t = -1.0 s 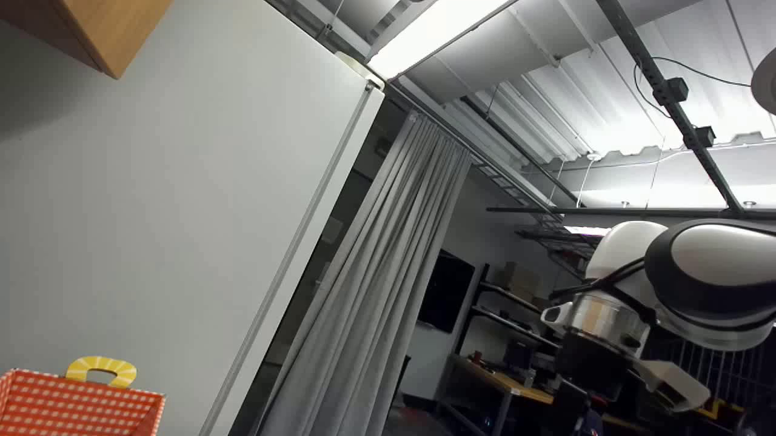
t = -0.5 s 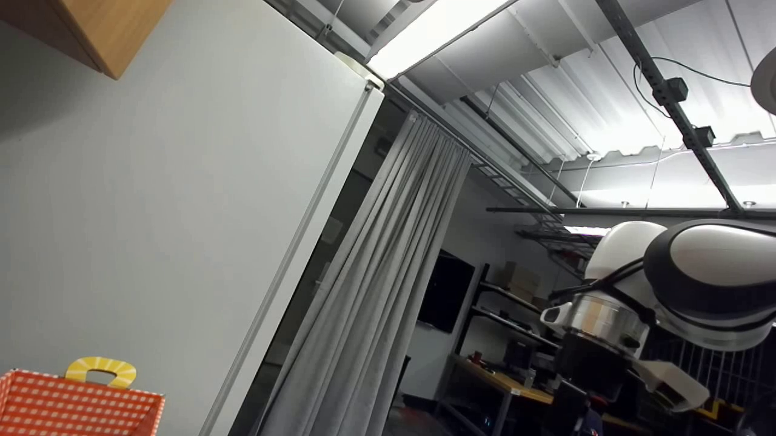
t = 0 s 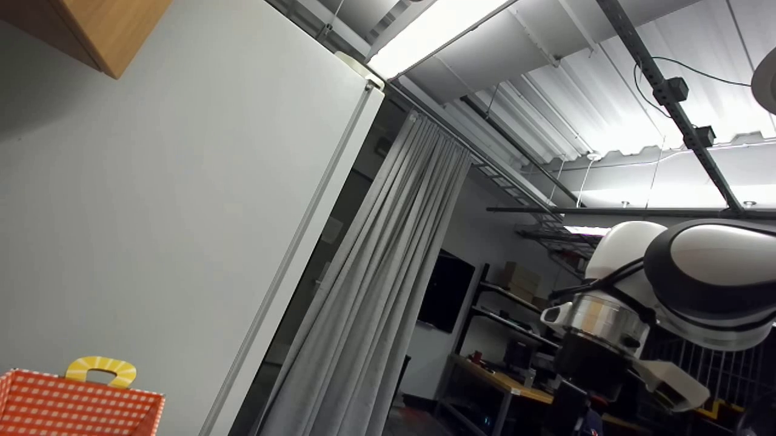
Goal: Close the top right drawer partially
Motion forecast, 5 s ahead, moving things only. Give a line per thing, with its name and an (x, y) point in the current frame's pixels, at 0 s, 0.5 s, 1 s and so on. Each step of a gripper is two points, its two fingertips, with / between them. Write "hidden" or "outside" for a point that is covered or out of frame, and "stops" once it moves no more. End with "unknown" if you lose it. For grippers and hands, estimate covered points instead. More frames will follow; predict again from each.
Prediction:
gripper: outside (502, 413)/(484, 413) (445, 369)/(418, 364) (442, 375)/(414, 371) (443, 412)/(413, 412) outside outside outside outside outside outside

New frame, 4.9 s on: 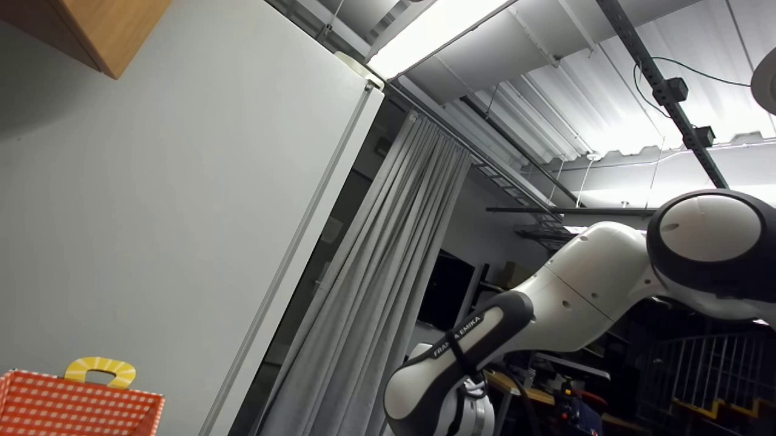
gripper: outside outside outside outside outside (310, 429)/(309, 429) outside outside outside outside outside

